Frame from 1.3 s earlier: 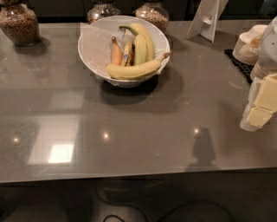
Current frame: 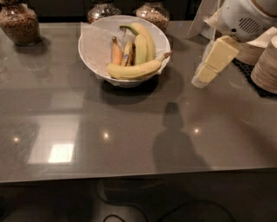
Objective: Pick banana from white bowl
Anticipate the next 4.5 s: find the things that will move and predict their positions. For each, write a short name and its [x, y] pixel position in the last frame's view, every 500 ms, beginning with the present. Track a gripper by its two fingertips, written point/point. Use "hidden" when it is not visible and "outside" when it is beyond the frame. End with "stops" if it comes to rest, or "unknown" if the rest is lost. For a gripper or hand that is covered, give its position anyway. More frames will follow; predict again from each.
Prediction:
robot gripper: [198, 85]/[198, 79] [180, 72]/[181, 67] [161, 59]/[164, 55] [142, 59]/[147, 56] [126, 60]/[133, 58] [126, 61]/[137, 59] [126, 63]/[140, 60] [127, 63]/[142, 60] [130, 57]/[142, 55] [134, 50]/[144, 49]

